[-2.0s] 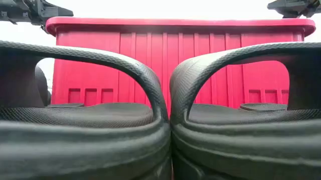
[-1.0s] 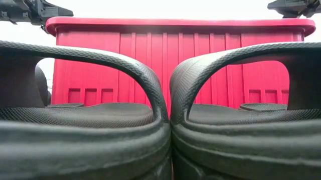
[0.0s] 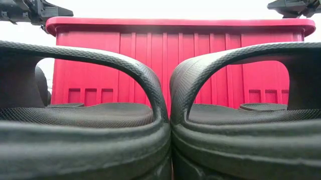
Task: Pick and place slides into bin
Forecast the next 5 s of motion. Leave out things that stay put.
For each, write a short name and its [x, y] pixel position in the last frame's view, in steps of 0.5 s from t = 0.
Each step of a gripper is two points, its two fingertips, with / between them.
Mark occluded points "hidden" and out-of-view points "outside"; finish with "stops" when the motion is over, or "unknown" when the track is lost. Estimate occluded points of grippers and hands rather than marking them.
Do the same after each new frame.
robot's right gripper: [265, 9]/[265, 9] [265, 9]/[265, 9] outside outside outside outside outside outside outside outside outside

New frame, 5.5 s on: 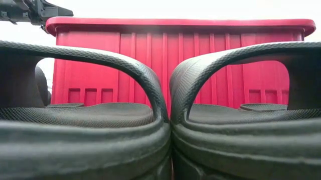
robot's right gripper: outside outside outside outside outside outside [227, 49]/[227, 49] [234, 79]/[233, 79] [231, 95]/[231, 95] [227, 100]/[227, 100] [236, 99]/[236, 99]

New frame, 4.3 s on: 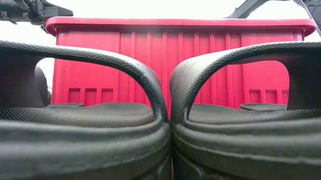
red plastic bin: [180, 73] [180, 73] [180, 73] [180, 73] [183, 72] [186, 71] [188, 70] [190, 69] [190, 70] [189, 71] [189, 73]
robot's right gripper: [229, 98]/[229, 98] [231, 99]/[231, 99] [236, 98]/[236, 98] [237, 106]/[237, 106] [239, 100]/[239, 100] [242, 88]/[242, 88] [248, 88]/[248, 88] [251, 109]/[251, 109] [248, 113]/[248, 113] [245, 114]/[245, 114] [245, 114]/[243, 115]

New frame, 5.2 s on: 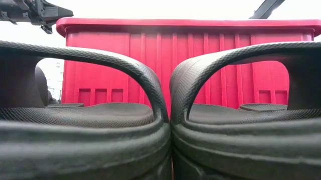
robot's right gripper: [244, 112]/[241, 114] [236, 103]/[232, 106] [245, 102]/[241, 105] [244, 97]/[240, 100] [243, 98]/[239, 99] [236, 89]/[233, 90] [214, 87]/[214, 87] [211, 97]/[211, 97] [214, 107]/[214, 107] [219, 112]/[219, 112] [217, 106]/[217, 106]

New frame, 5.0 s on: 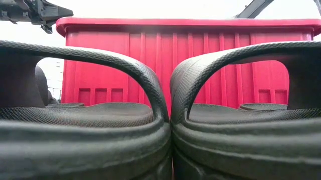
robot's right gripper: [217, 106]/[217, 106] [207, 66]/[207, 66] outside outside outside outside outside outside outside outside outside

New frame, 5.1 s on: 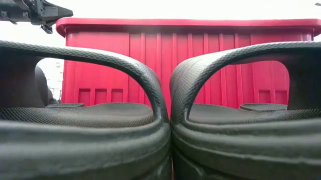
black slide sandal: hidden hidden hidden hidden hidden hidden [214, 8] [191, 21] hidden hidden hidden
robot's left gripper: [74, 13]/[73, 12] [74, 13]/[73, 12] [74, 13]/[73, 12] [74, 13]/[73, 12] [74, 13]/[73, 12] [74, 13]/[73, 12] [74, 13]/[73, 12] [74, 13]/[73, 12] [73, 28]/[73, 27] stops
robot's right gripper: outside outside outside outside outside outside outside [190, 33]/[190, 33] [198, 65]/[198, 65] [201, 74]/[201, 75] [205, 88]/[205, 88]

